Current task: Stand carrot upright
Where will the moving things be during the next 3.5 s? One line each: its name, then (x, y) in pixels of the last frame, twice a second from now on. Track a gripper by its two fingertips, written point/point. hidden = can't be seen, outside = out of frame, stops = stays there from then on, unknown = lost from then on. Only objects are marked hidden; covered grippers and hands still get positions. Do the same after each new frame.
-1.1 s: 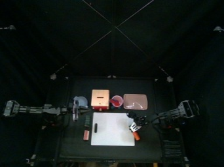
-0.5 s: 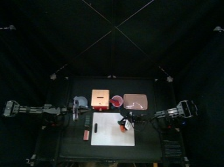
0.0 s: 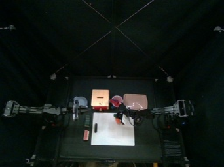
orange toy carrot: (118, 120) (113, 117) stops
robot's right gripper: (115, 118)/(116, 115) (110, 116)/(110, 112) (109, 114)/(110, 111) (109, 115)/(110, 111) (110, 116)/(111, 112) (110, 117)/(111, 112) stops

